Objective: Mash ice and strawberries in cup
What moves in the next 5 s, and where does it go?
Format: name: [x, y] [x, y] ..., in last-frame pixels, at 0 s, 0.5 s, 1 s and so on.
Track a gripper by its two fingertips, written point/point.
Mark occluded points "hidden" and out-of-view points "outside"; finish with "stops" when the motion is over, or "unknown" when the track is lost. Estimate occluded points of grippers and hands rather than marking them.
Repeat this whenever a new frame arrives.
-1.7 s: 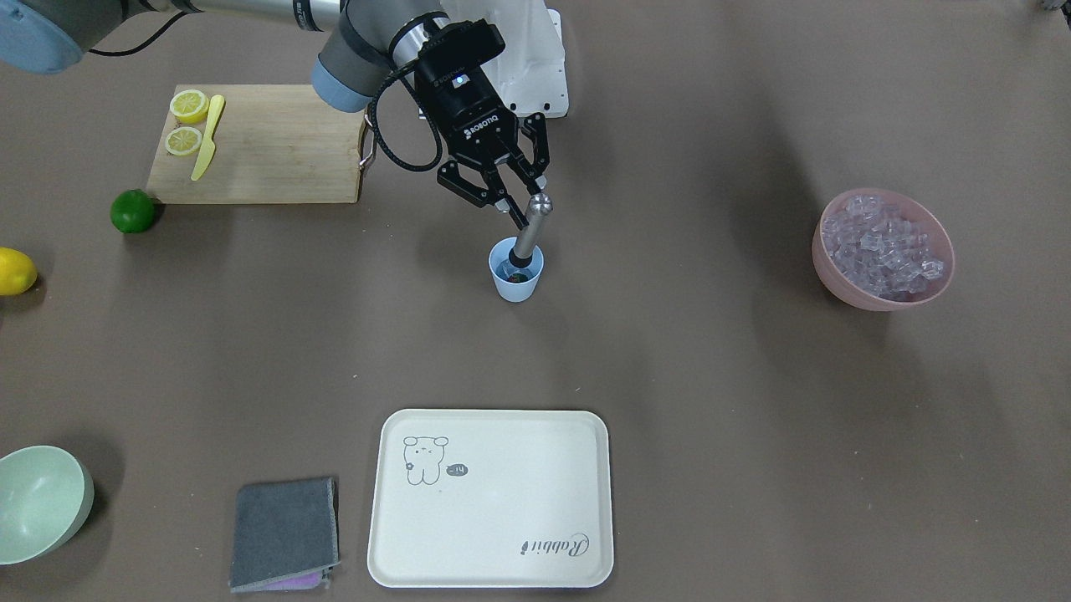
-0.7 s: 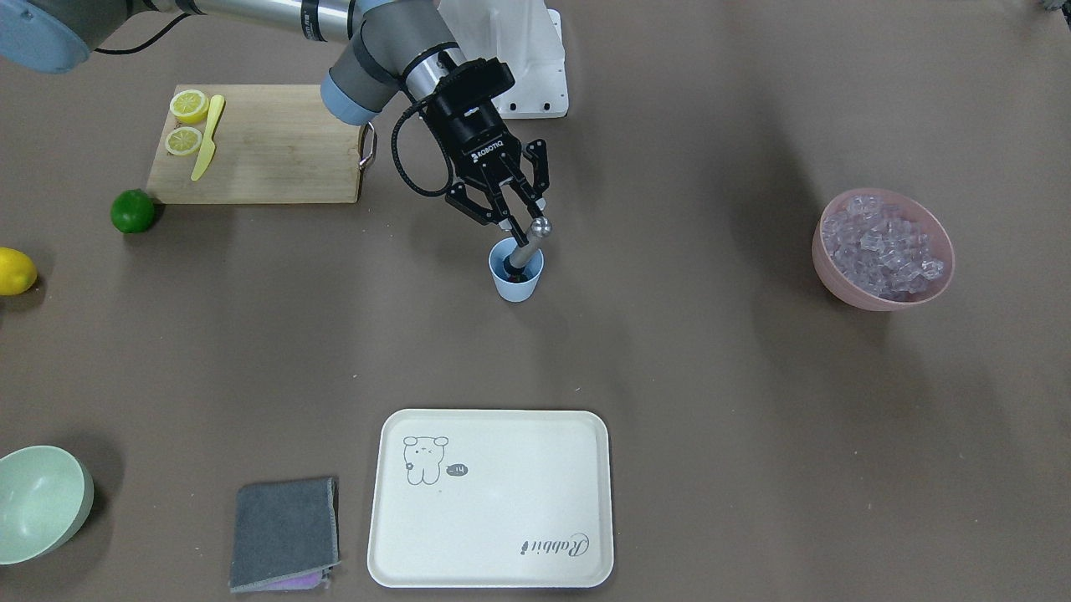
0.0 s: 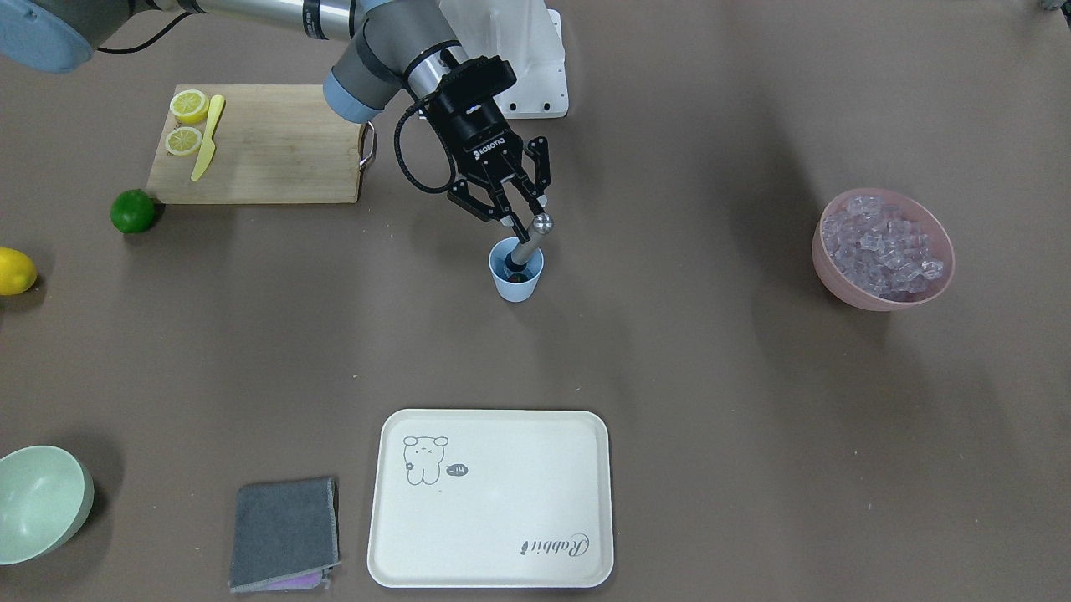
steel muddler with black tip: [529, 246] [478, 278] [427, 310] [370, 322] [306, 314] [242, 305] [198, 317] [162, 336] [145, 345] stops
robot's right gripper: [549, 235]/[531, 246] [536, 250]/[517, 264] [449, 306]/[429, 322] [322, 342]/[301, 358] [247, 344]/[226, 357] [224, 335]/[206, 345] [237, 340]/[220, 348] [160, 376]/[142, 383] [121, 384]/[103, 389] [129, 377]/[111, 382] [158, 370]/[137, 375]

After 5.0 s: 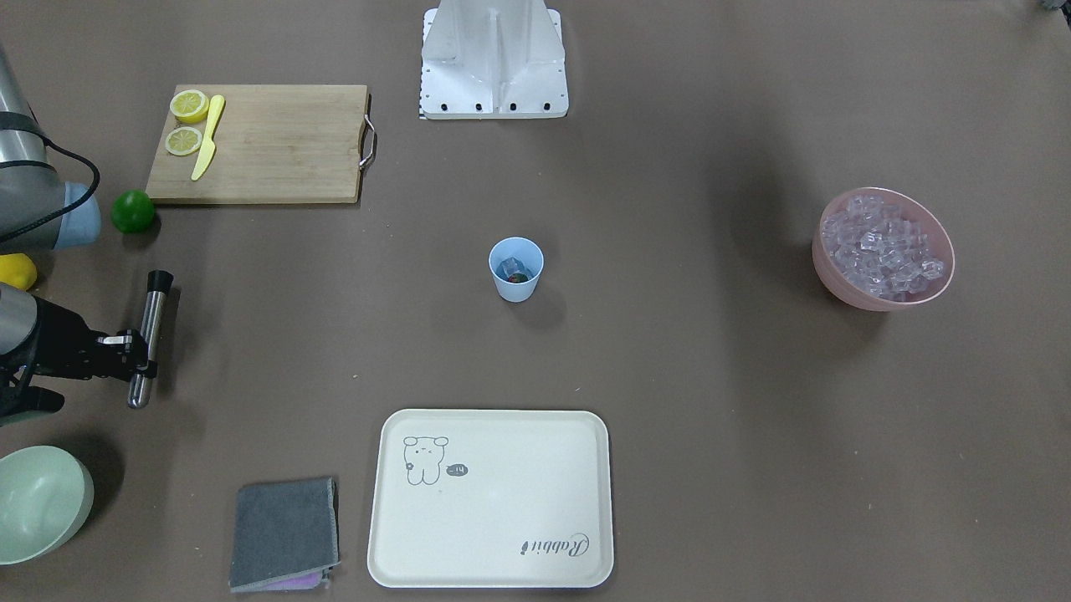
robot's right gripper: [158, 370]/[137, 375] [166, 363]/[128, 373] [93, 369]/[31, 387] outside outside outside outside outside outside outside outside

